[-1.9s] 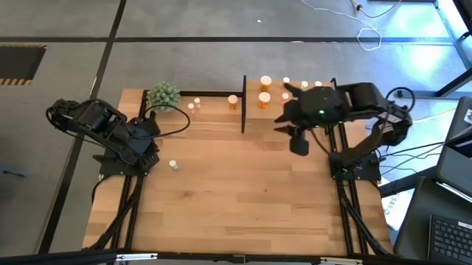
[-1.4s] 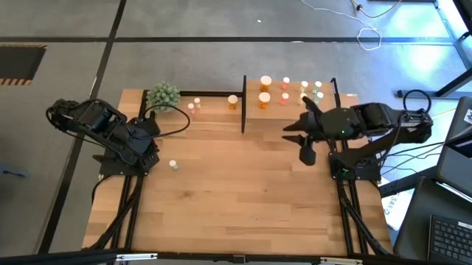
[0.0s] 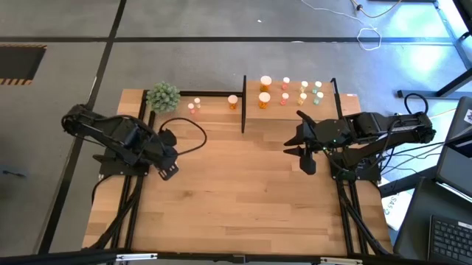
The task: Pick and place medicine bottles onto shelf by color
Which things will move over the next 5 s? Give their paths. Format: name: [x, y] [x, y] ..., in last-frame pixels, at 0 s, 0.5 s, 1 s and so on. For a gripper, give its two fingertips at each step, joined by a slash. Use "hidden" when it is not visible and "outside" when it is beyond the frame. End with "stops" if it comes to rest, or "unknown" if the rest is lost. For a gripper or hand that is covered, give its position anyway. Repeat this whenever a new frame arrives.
robot's left gripper: [166, 158]/[168, 161] [168, 159]/[171, 162] [170, 153]/[176, 161] [174, 163]/[180, 171] [171, 165]/[177, 173] [171, 161]/[176, 169] [171, 160]/[176, 168] [174, 161]/[179, 169] [174, 162]/[178, 169] [174, 162]/[178, 169] [174, 166]/[176, 170]

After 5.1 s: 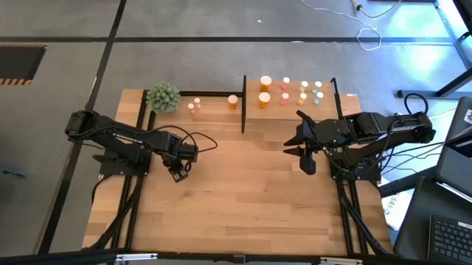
robot's left gripper: [174, 166]/[176, 170] [181, 164]/[183, 168] [199, 151]/[200, 156] [204, 146]/[206, 150] [204, 146]/[206, 150] [204, 146]/[206, 150] [206, 145]/[208, 150] [209, 146]/[210, 150] [209, 146]/[211, 150] [211, 146]/[213, 150] [214, 147]/[216, 152]
robot's right gripper: [284, 152]/[284, 146] [284, 152]/[284, 146] [280, 155]/[280, 148] [260, 154]/[260, 146] [252, 154]/[252, 148] [238, 156]/[238, 143] [221, 158]/[221, 146] [213, 156]/[213, 144] stops

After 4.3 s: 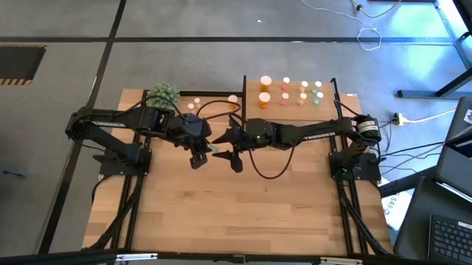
green medicine bottle with white cap: [212, 148] [214, 148] [215, 148] [214, 151] [206, 160] [198, 170] stops
robot's left gripper: [211, 145]/[212, 150] [214, 147]/[215, 152] [214, 147]/[215, 152] [214, 146]/[215, 151] [214, 146]/[216, 153] [215, 145]/[217, 153] [193, 150]/[195, 157] [187, 165]/[188, 173] [192, 168]/[193, 175] [206, 155]/[207, 164] [183, 151]/[185, 159]
robot's right gripper: [212, 154]/[212, 143] [212, 154]/[212, 143] [212, 154]/[212, 144] [212, 153]/[212, 145] [212, 153]/[212, 145] [212, 154]/[212, 146] [213, 156]/[212, 148] [218, 161]/[216, 153] [221, 164]/[219, 157] [224, 166]/[222, 158] [229, 168]/[227, 160]

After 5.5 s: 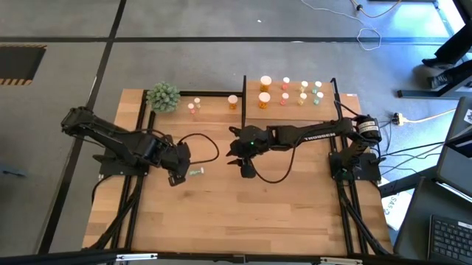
green medicine bottle with white cap: [196, 172] [196, 172] [196, 172] [196, 172] [199, 171] [205, 169] [211, 168] stops
robot's left gripper: [180, 158]/[182, 166] [181, 160]/[184, 168] [181, 167]/[183, 174] [184, 169]/[185, 176] [187, 166]/[189, 173] [196, 165]/[198, 172] [204, 163]/[205, 170] [198, 154]/[200, 161] [196, 149]/[197, 157] stops

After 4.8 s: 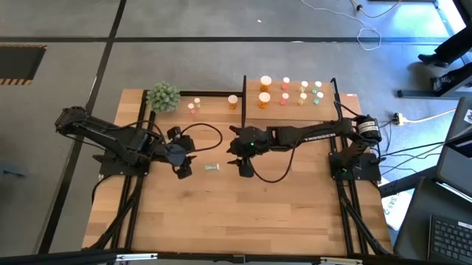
green medicine bottle with white cap: [212, 168] [212, 168] [212, 168] [212, 168] [212, 168] [212, 168] [212, 168] [212, 168] [212, 167] [216, 164] [224, 160]
robot's right gripper: [228, 162]/[227, 152] [225, 172]/[223, 162] [220, 174]/[219, 165] [218, 172]/[217, 163] [217, 171]/[216, 161] [217, 172]/[216, 162] [216, 171]/[215, 162] [215, 172]/[215, 164] [215, 171]/[215, 166] [218, 166]/[218, 161] [227, 163]/[227, 157]

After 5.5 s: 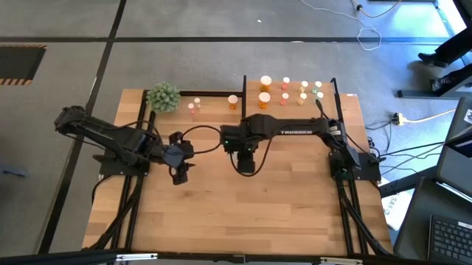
green medicine bottle with white cap: hidden hidden [265, 134] [279, 129] [300, 120] [309, 119] hidden [316, 149] [317, 140] [317, 131] [317, 130]
robot's left gripper: [195, 157]/[196, 165] [201, 149]/[202, 158] [207, 143]/[208, 152] [219, 124]/[220, 134] [241, 111]/[241, 122] [253, 108]/[253, 118] [249, 112]/[249, 122] [250, 121]/[249, 130] [250, 121]/[249, 130] [257, 119]/[257, 128] [275, 121]/[275, 130]
robot's right gripper: [241, 159]/[242, 153] [256, 158]/[256, 152] [263, 149]/[264, 143] [282, 129]/[284, 122] [310, 126]/[314, 121] [313, 133]/[316, 129] [315, 148]/[318, 144] [316, 155]/[319, 151] [321, 146]/[324, 141] [320, 136]/[323, 131] [320, 137]/[323, 132]

